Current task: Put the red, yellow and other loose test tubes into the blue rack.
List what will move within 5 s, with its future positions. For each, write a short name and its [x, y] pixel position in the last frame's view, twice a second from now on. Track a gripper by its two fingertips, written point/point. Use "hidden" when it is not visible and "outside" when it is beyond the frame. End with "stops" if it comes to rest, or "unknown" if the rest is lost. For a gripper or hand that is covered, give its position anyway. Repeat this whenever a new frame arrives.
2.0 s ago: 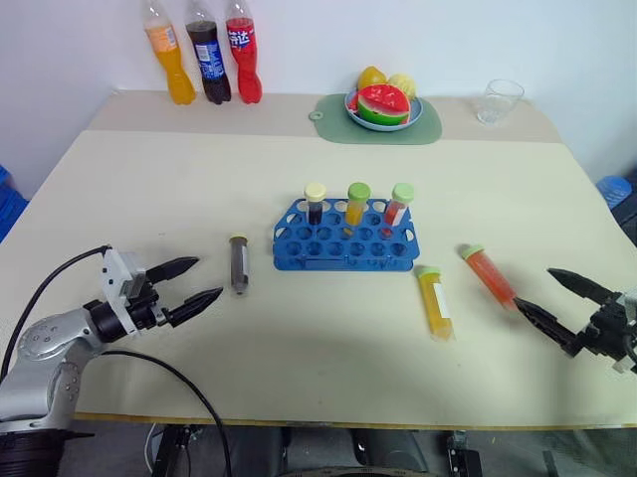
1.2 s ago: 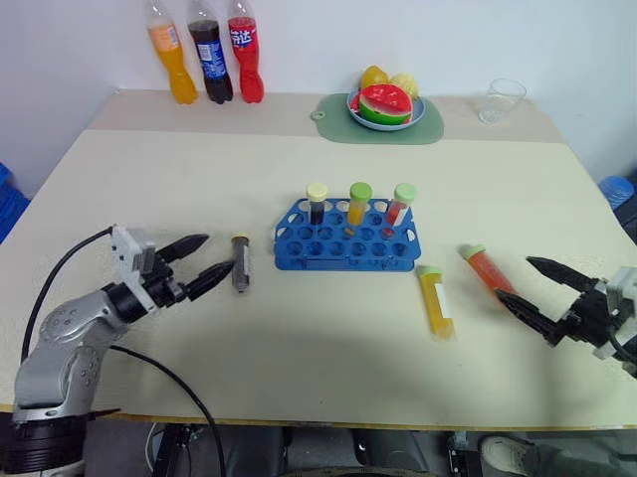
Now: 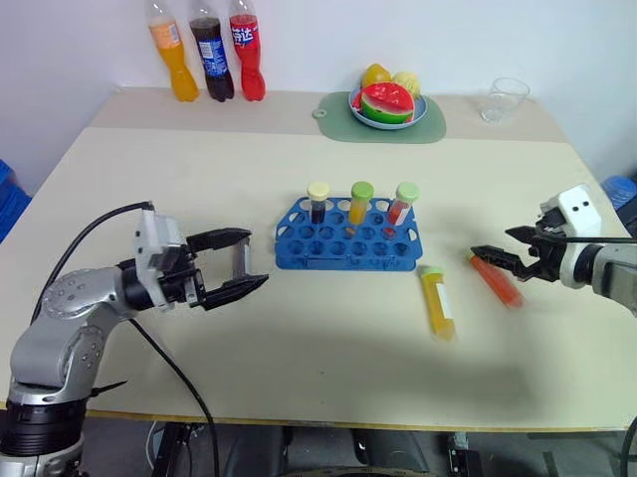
red test tube with green cap: [492, 277] [497, 274] [503, 271] [474, 252] [421, 221] [402, 219] [394, 219] [395, 219] [395, 219] [392, 216] [387, 214]
left gripper: [252, 233]/[269, 276] [256, 251]/[262, 306] [264, 262]/[265, 322] [262, 258]/[269, 313] [258, 253]/[270, 303] [255, 250]/[268, 297] [253, 249]/[269, 295] [257, 247]/[272, 293] [264, 247]/[279, 293] stops
right gripper: [505, 232]/[471, 248] [498, 248]/[471, 263] [502, 252]/[481, 265] [473, 235]/[452, 249] [429, 204]/[404, 214] [410, 203]/[386, 212] [402, 206]/[372, 222] [407, 209]/[372, 234] [417, 202]/[390, 228] [409, 207]/[388, 228] [400, 215]/[386, 228]

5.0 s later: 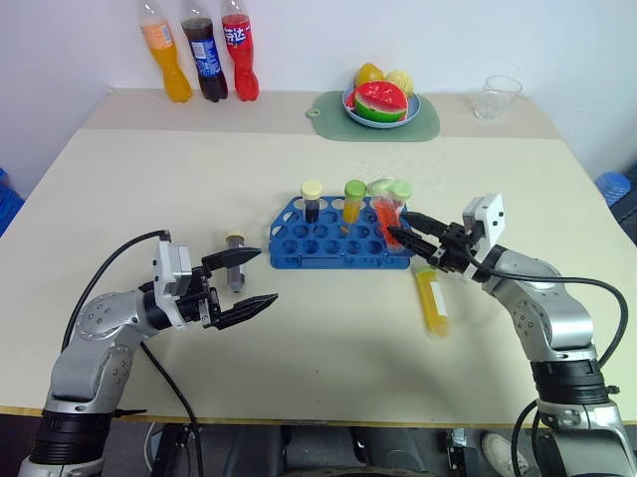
red test tube with green cap: [387, 214] [374, 216] [371, 213] [366, 214] [380, 183] [416, 206] [452, 229] [461, 236] [462, 237] [458, 231] [472, 214]
right gripper: [400, 215]/[386, 228] [397, 222]/[384, 235] [391, 225]/[378, 240] [386, 223]/[371, 235] [403, 198]/[386, 211] [439, 221]/[416, 235] [474, 243]/[446, 259] [492, 235]/[467, 251] [469, 221]/[448, 234] [460, 216]/[440, 229] [471, 197]/[452, 210]

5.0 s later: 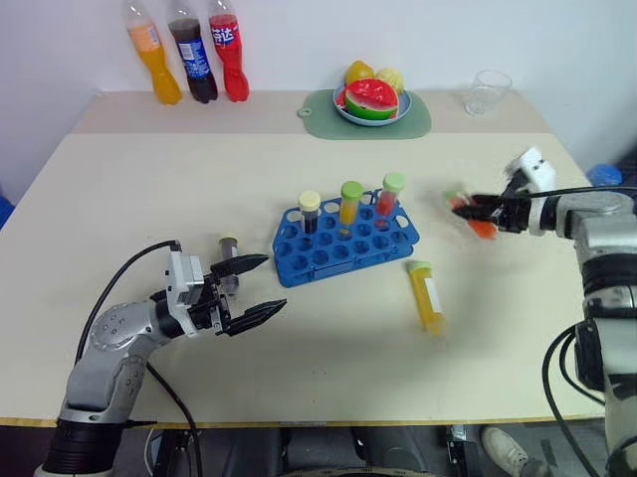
red test tube with green cap: [472, 214] [424, 202] [400, 203] [398, 205] [397, 208] [401, 209] [439, 165] [469, 180] [498, 249] [500, 264] [508, 261]
blue test tube rack: [343, 238] [343, 238] [342, 238] [339, 237] [341, 240] [346, 241] [362, 238] stops
left gripper: [269, 256]/[287, 300] [268, 247]/[285, 290] [267, 244]/[284, 287] [267, 246]/[284, 289] [266, 246]/[282, 289] [267, 245]/[282, 288] [268, 245]/[284, 287] [272, 244]/[289, 287] [277, 249]/[292, 293] [280, 248]/[292, 295] [288, 252]/[298, 297]
right gripper: [471, 197]/[452, 210] [430, 185]/[407, 195] [410, 187]/[385, 194] [408, 190]/[383, 195] [408, 193]/[384, 196] [412, 194]/[388, 198] [452, 147]/[425, 153] [476, 162]/[451, 171] [496, 234]/[475, 245] [500, 247]/[475, 262] [506, 244]/[487, 258]

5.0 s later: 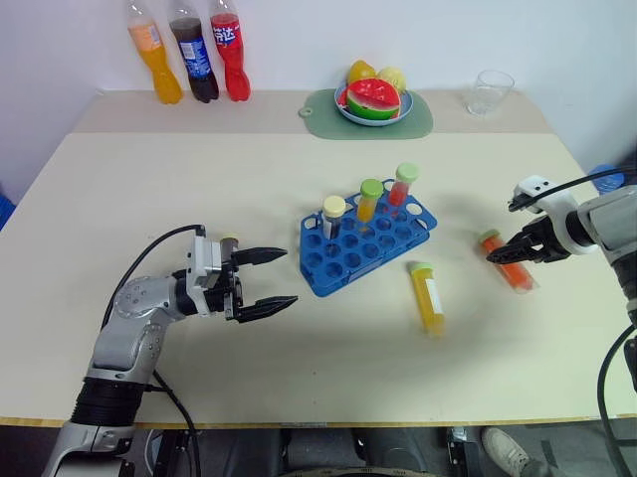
red test tube with green cap: [508, 261] [494, 256] [445, 199] [431, 184] [432, 191] [432, 196] [421, 202] [406, 212] [390, 234] [395, 232] [397, 232]
blue test tube rack: [362, 238] [362, 238] [362, 238] [362, 238] [362, 238] [362, 238] [359, 238] [345, 241] [332, 242] [336, 242] [338, 243]
right gripper: [506, 244]/[487, 258] [494, 239]/[476, 254] [454, 184]/[431, 195] [445, 172]/[419, 179] [446, 180]/[421, 186] [446, 186]/[420, 190] [433, 193]/[409, 199] [418, 203]/[395, 210] [401, 213]/[368, 230] [425, 215]/[400, 244] [431, 243]/[406, 264]

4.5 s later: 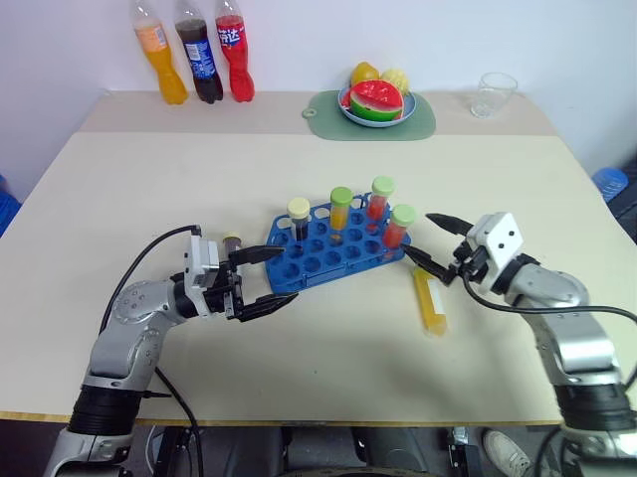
yellow test tube with green cap: [427, 298] [430, 299] [432, 300] [441, 298] [407, 267] [345, 215] [346, 222] [348, 229] [351, 238] [353, 243] [353, 243]
left gripper: [286, 248]/[299, 293] [290, 258]/[296, 306] [294, 268]/[294, 319] [298, 269]/[297, 321] [290, 261]/[294, 307] [262, 257]/[270, 299] [259, 251]/[269, 294] [256, 251]/[267, 294] [253, 250]/[266, 292] [242, 221]/[262, 255] [201, 181]/[238, 179]
right gripper: [425, 215]/[400, 244] [431, 243]/[406, 264] [438, 272]/[412, 284] [439, 276]/[421, 291] [408, 246]/[388, 265] [359, 197]/[329, 210] [357, 207]/[331, 218] [357, 215]/[332, 226] [354, 206]/[326, 233] [359, 205]/[327, 242] [399, 229]/[375, 273]

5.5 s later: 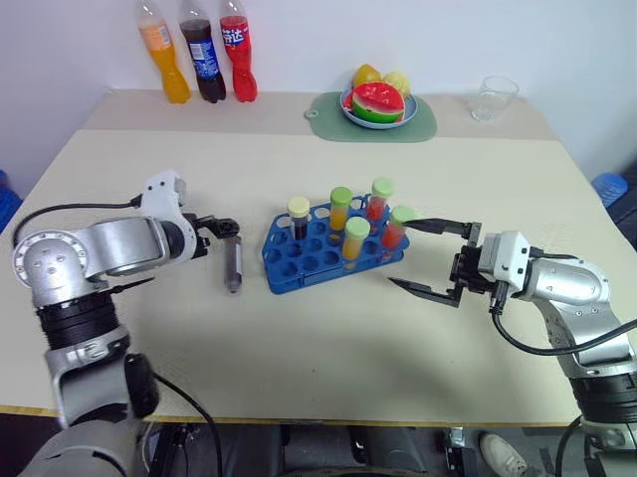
dark test tube with cream cap: [234, 262] [244, 260] [244, 260] [244, 260] [244, 259] [232, 213] [273, 220] [307, 227] [312, 240] [316, 255] [313, 259]
left gripper: [214, 219]/[238, 228] [229, 241]/[251, 229] [228, 246]/[258, 234] [226, 251]/[257, 241] [231, 256]/[250, 245] [223, 200]/[244, 203] [268, 204]/[285, 213] [301, 212]/[317, 227] [309, 227]/[322, 243] [315, 239]/[327, 260] [312, 223]/[327, 260]
right gripper: [402, 224]/[388, 278] [386, 234]/[378, 289] [388, 235]/[380, 293] [392, 228]/[381, 282] [391, 229]/[380, 284] [394, 224]/[380, 273] [408, 235]/[386, 280] [418, 241]/[391, 283] [423, 246]/[397, 286] [426, 249]/[400, 289] [425, 251]/[397, 291]

